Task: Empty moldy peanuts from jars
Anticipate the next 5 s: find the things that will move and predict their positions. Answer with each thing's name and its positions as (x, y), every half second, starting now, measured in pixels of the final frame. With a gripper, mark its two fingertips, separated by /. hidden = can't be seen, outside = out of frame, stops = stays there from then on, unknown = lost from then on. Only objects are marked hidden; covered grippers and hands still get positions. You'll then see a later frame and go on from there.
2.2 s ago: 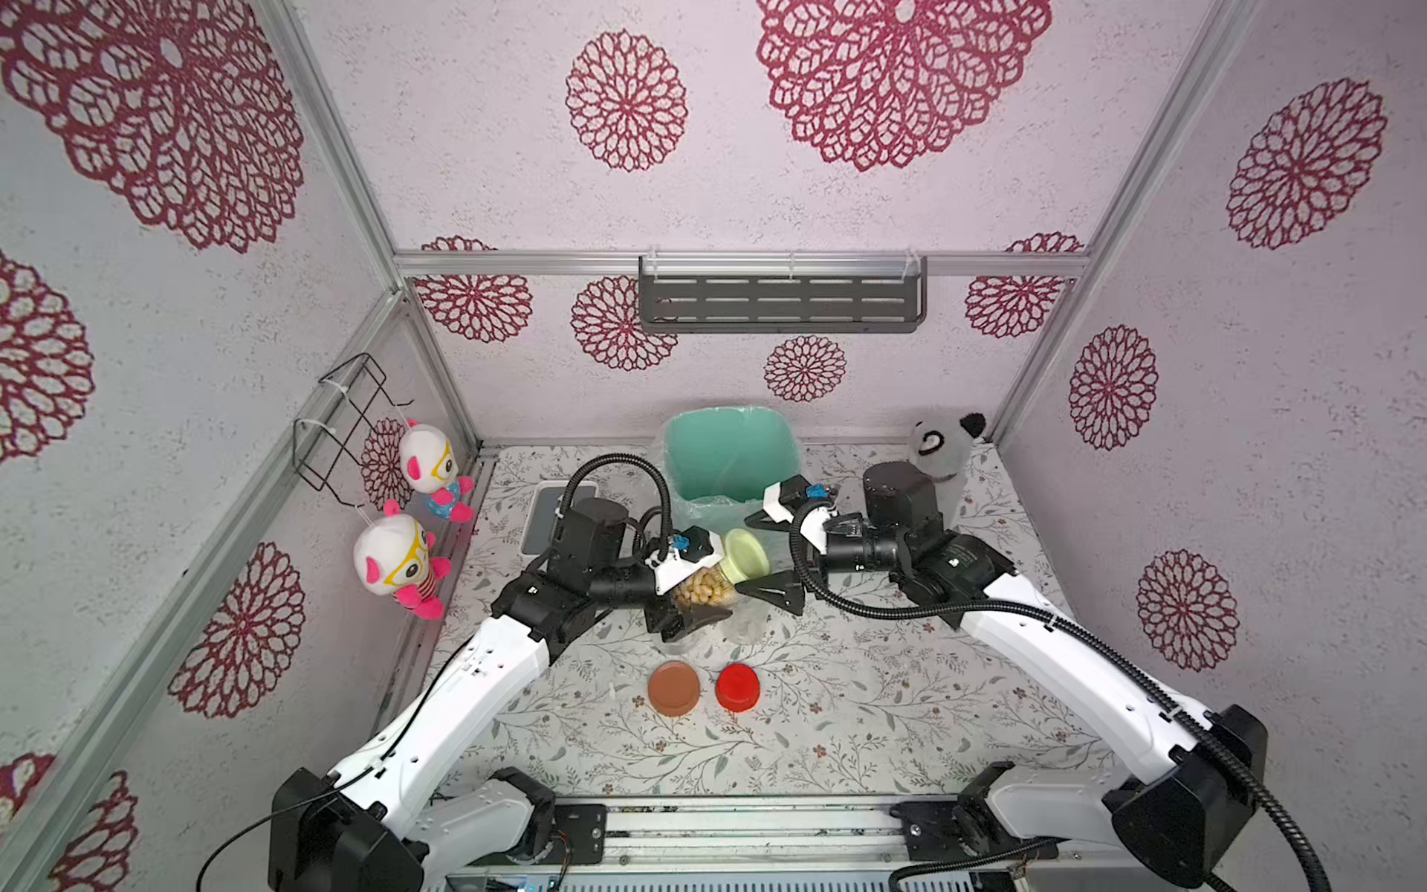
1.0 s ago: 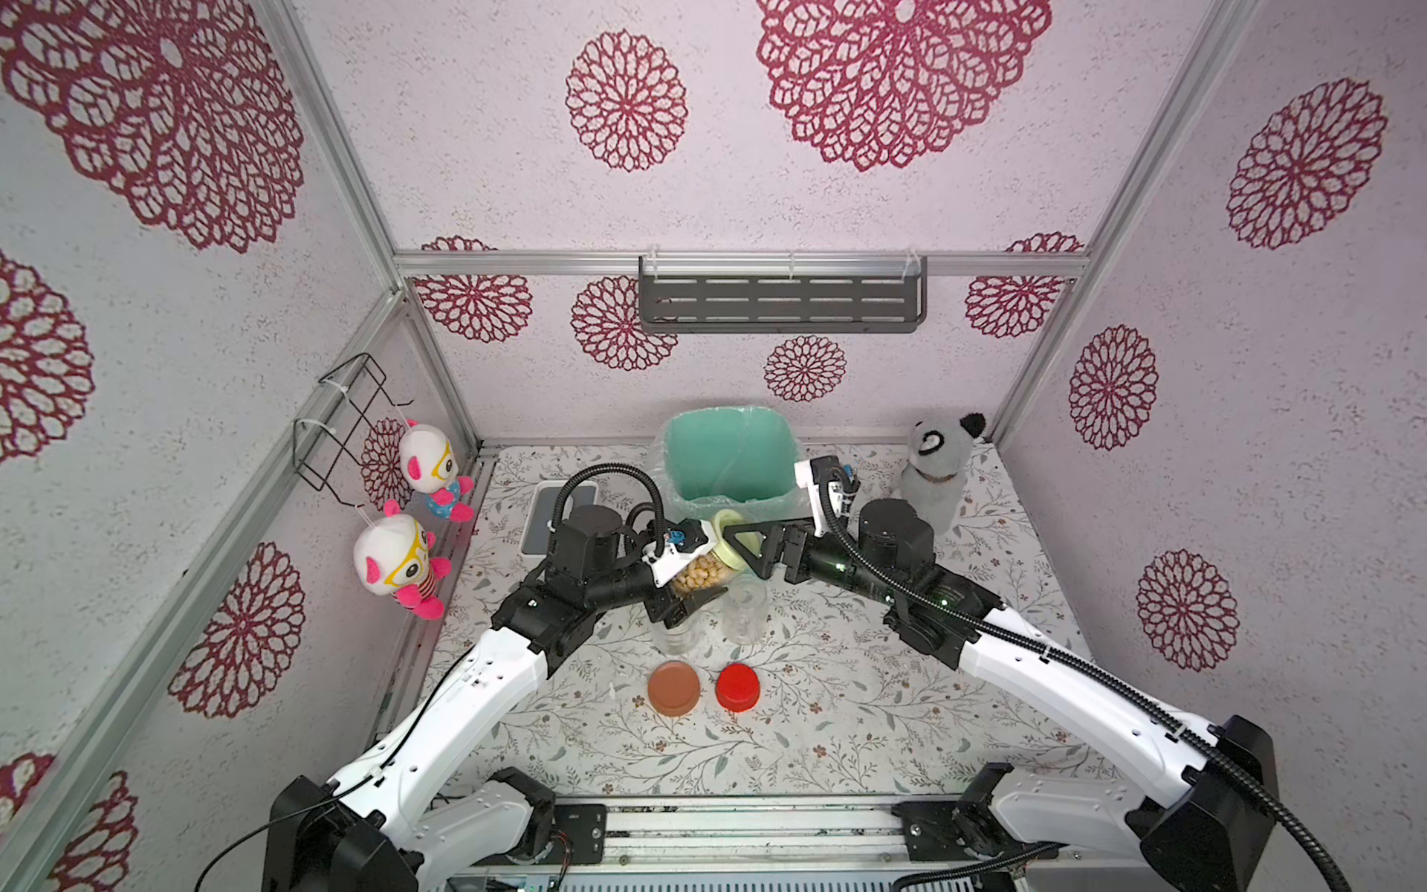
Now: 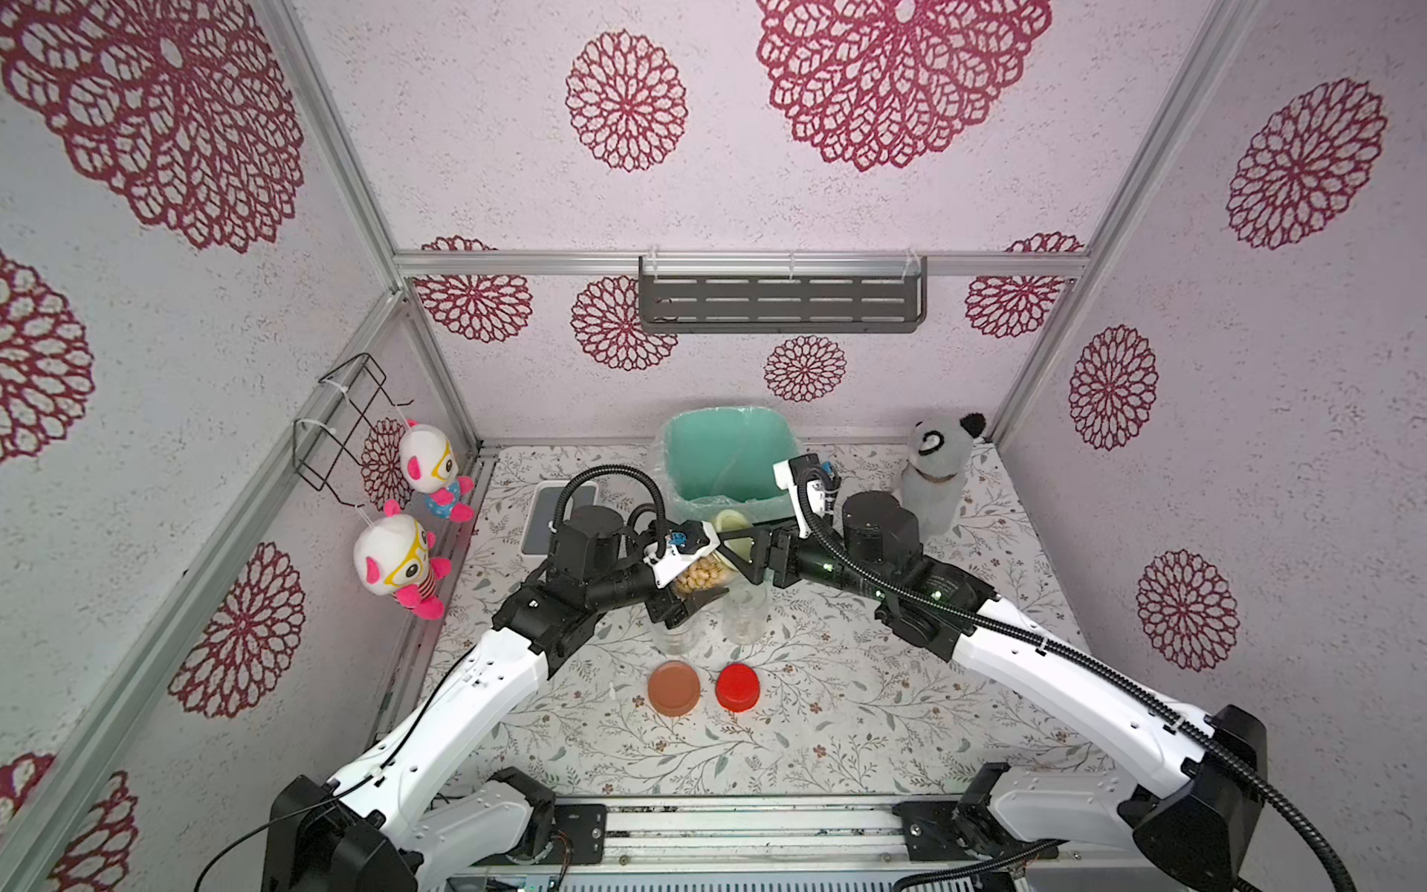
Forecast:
light green lid: (731, 537) (743, 550) (743, 561) (732, 557) (723, 553) (720, 553) (720, 552) (720, 551) (721, 551) (743, 546) (775, 556)
robot's left gripper: (700, 538)/(724, 589) (713, 550)/(729, 606) (713, 563)/(724, 618) (702, 555)/(717, 610) (692, 545)/(712, 599) (690, 548)/(711, 602) (689, 548)/(710, 601) (687, 548)/(709, 601) (687, 548)/(710, 601) (698, 557)/(715, 612) (695, 561)/(712, 614)
robot's right gripper: (717, 538)/(747, 529) (734, 570)/(750, 533) (738, 593)/(742, 534) (743, 583)/(748, 522) (717, 538)/(745, 521) (707, 537)/(740, 529) (701, 544)/(735, 535) (703, 548)/(741, 537) (700, 553)/(736, 542) (719, 573)/(745, 548) (750, 563)/(767, 520)

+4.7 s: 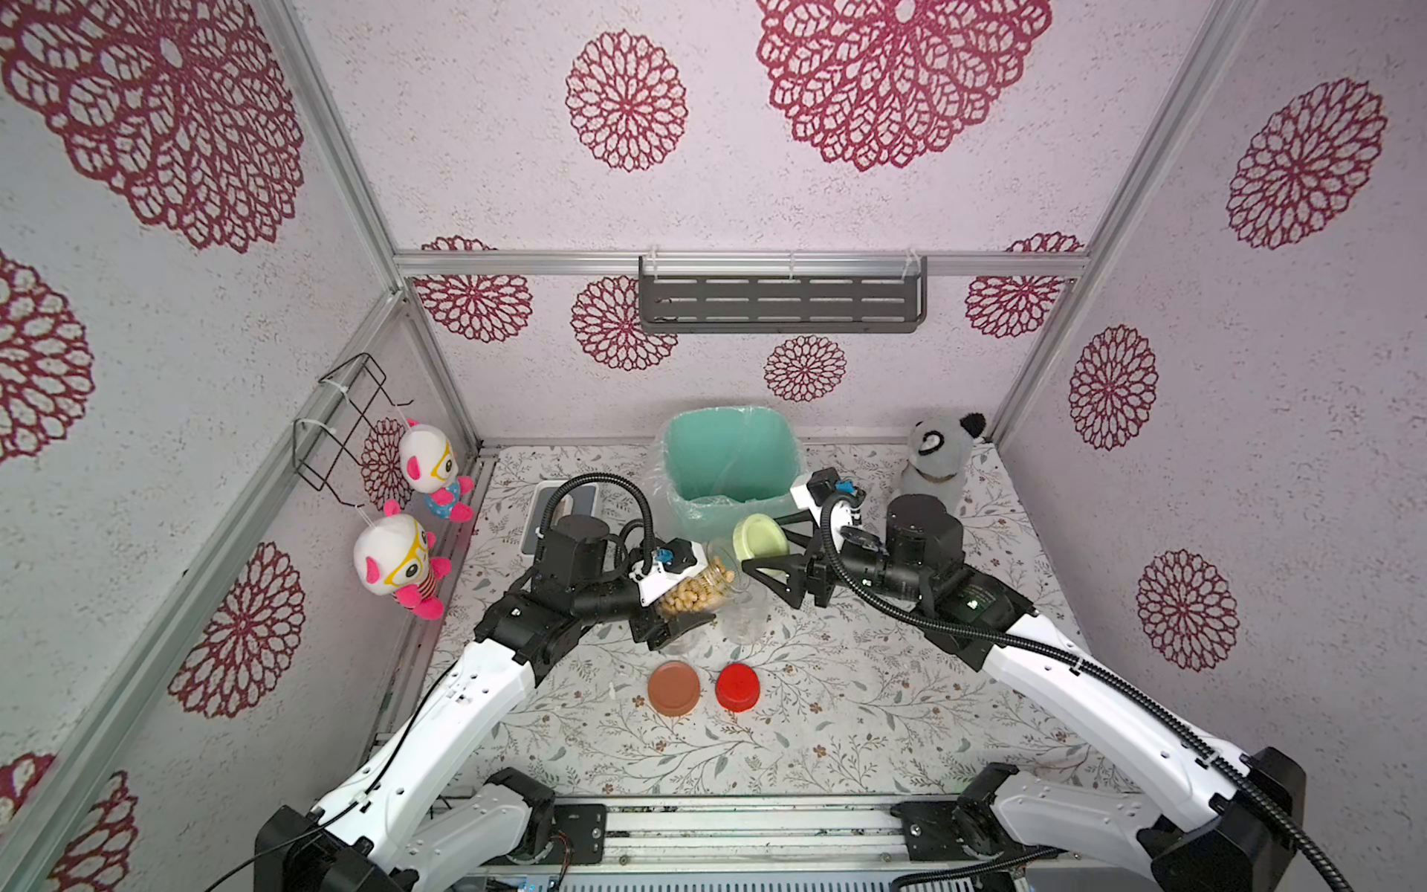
clear peanut jar: (698, 582) (695, 569) (688, 564) (678, 566) (674, 566) (672, 566) (669, 566) (667, 524) (667, 483) (681, 462) (705, 448)
light green lid: (760, 542) (788, 568) (812, 611) (822, 659) (817, 673) (809, 678) stops
robot's left gripper: (695, 563)/(712, 616) (689, 552)/(710, 604) (677, 545)/(704, 595) (662, 544)/(693, 594) (659, 546)/(690, 595) (656, 552)/(686, 601) (653, 544)/(684, 594) (645, 506)/(673, 558) (643, 460)/(662, 515) (644, 424)/(654, 480) (670, 407)/(666, 461)
robot's right gripper: (743, 565)/(766, 529) (760, 572)/(776, 525) (812, 652)/(827, 602) (817, 696)/(828, 648) (807, 701)/(818, 655) (801, 705)/(809, 660) (804, 713)/(812, 657) (789, 653)/(815, 597) (775, 573)/(819, 541) (766, 556)/(815, 530) (768, 563)/(817, 537)

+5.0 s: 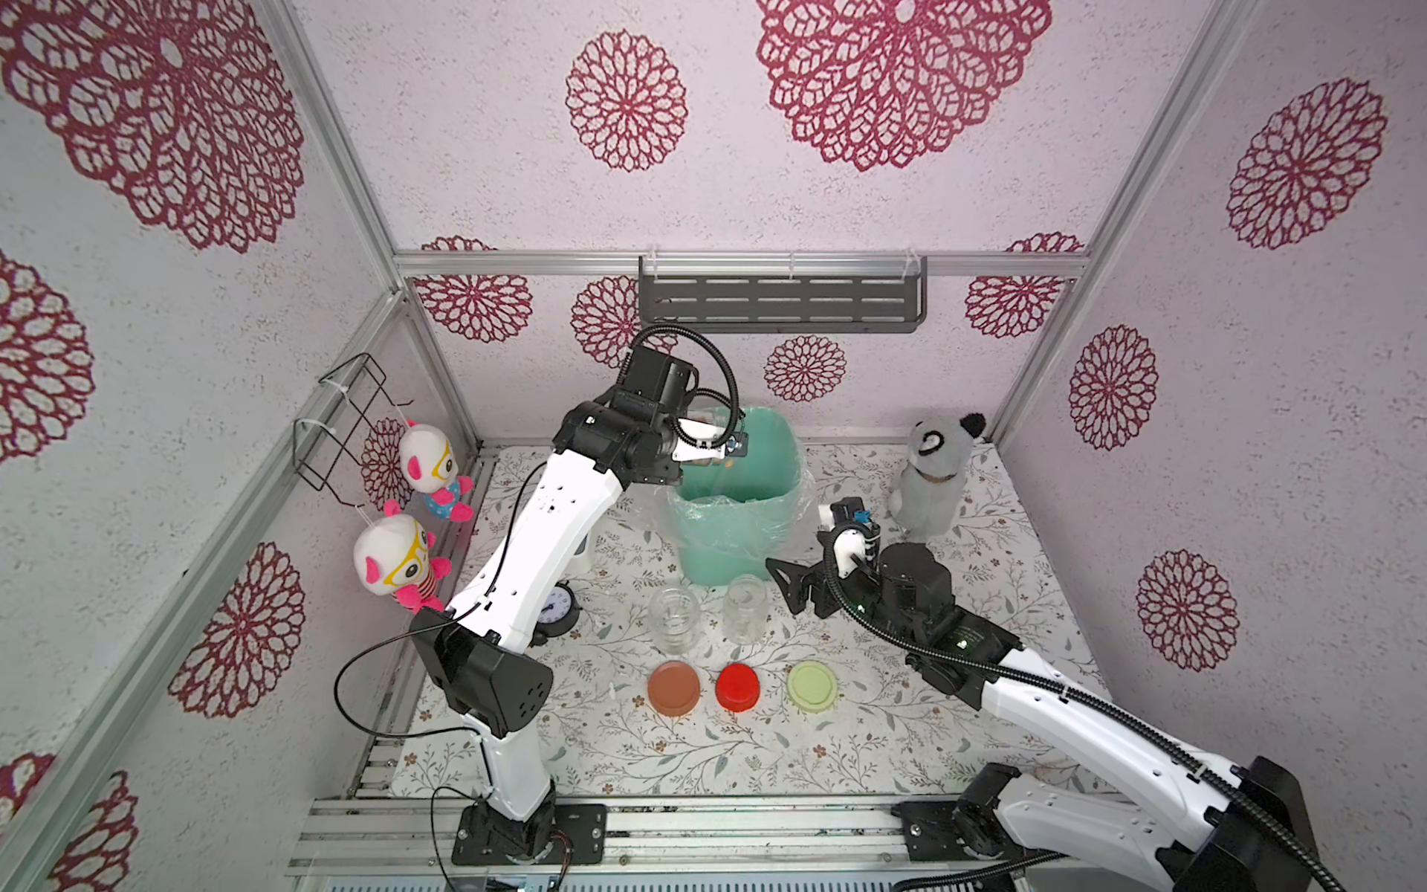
clear peanut jar: (705, 448) (714, 455) (721, 461) (723, 463) (728, 456) (702, 430) (696, 465) (699, 507) (705, 540) (705, 549) (706, 553)
robot's left gripper: (670, 407)/(666, 461) (681, 397)/(663, 445) (684, 398)/(661, 443) (690, 398)/(663, 441) (694, 391)/(668, 435) (662, 384)/(675, 437) (668, 438)/(695, 490) (674, 488)/(696, 546) (684, 518)/(703, 577) (690, 524)/(708, 583) (696, 533)/(712, 592)
robot's right gripper: (768, 563)/(817, 537) (776, 565)/(826, 539) (777, 563)/(827, 537) (779, 566)/(830, 541) (781, 565)/(831, 541) (790, 557)/(841, 535) (807, 517)/(855, 497) (771, 496)/(807, 471) (744, 510)/(769, 489) (719, 546)/(737, 527) (709, 552)/(722, 539)

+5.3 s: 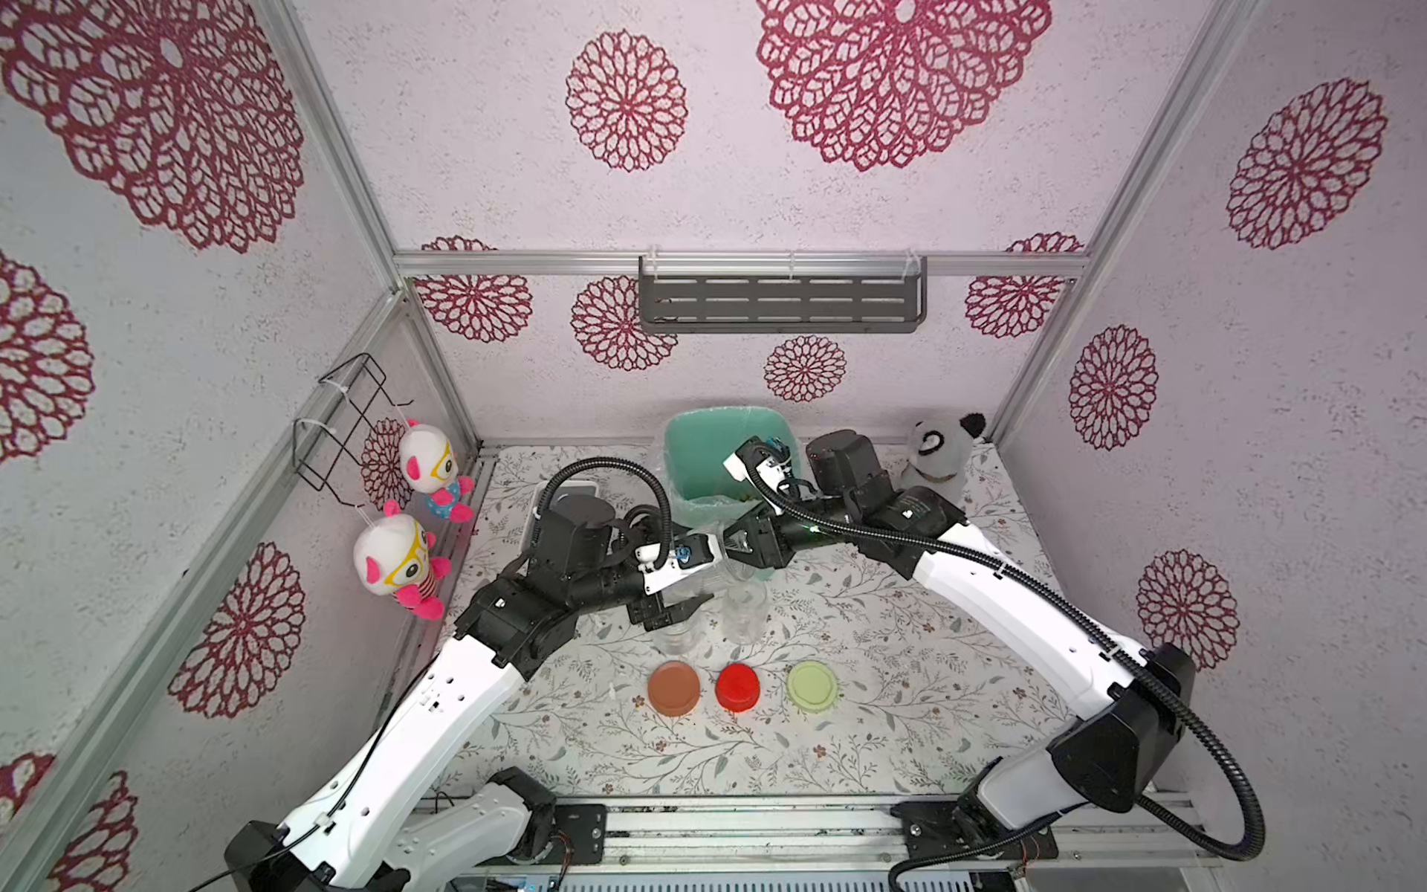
clear peanut jar: (707, 555) (711, 557) (718, 560) (766, 577) (813, 594) (830, 608) (830, 608) (825, 602) stops
robot's left gripper: (693, 536)/(710, 595) (690, 539)/(708, 596) (681, 533)/(707, 598) (665, 533)/(696, 595) (660, 546)/(693, 607) (655, 574)/(687, 636) (644, 593)/(678, 650) (632, 585)/(672, 637) (621, 575)/(665, 623) (565, 543)/(622, 574) (488, 550)/(551, 545)
robot's right gripper: (709, 548)/(718, 541) (711, 550)/(715, 547) (726, 548)/(730, 545) (773, 544)/(777, 541) (843, 578)/(849, 574) (863, 601)/(869, 598) (854, 600)/(861, 599) (851, 597)/(858, 596) (838, 587)/(857, 584) (837, 547)/(895, 543) (925, 553)/(988, 570)

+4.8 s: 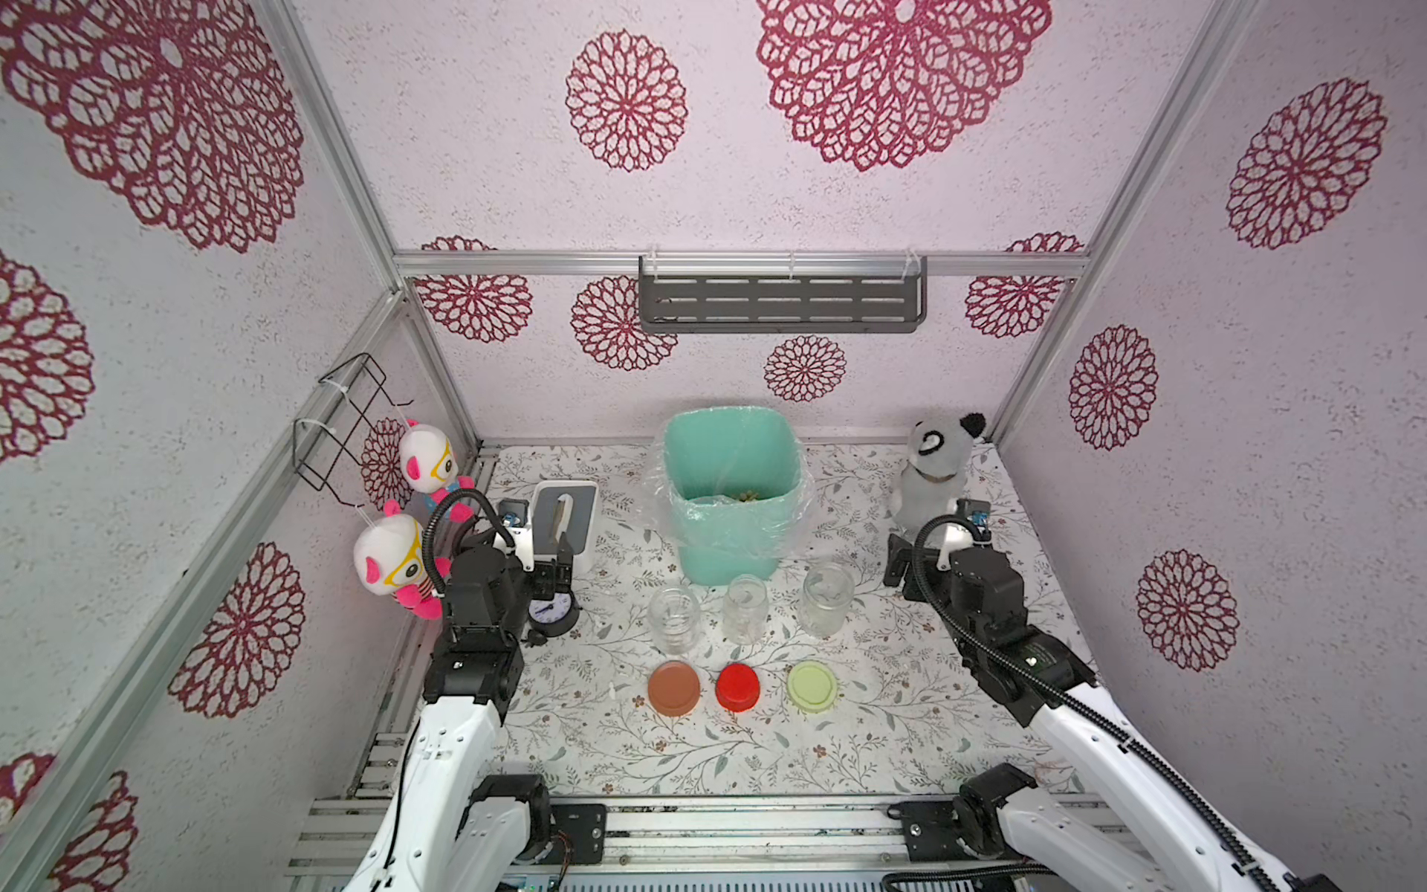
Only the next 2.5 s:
robot's left gripper: (498, 532)/(563, 538) (478, 573)/(539, 560) (479, 577)/(537, 559) (478, 573)/(534, 554) (478, 557)/(533, 540) (481, 560)/(537, 543)
robot's right gripper: (892, 538)/(956, 546) (938, 578)/(1000, 598) (928, 580)/(989, 594) (918, 575)/(977, 581) (924, 560)/(982, 568) (923, 562)/(980, 570)

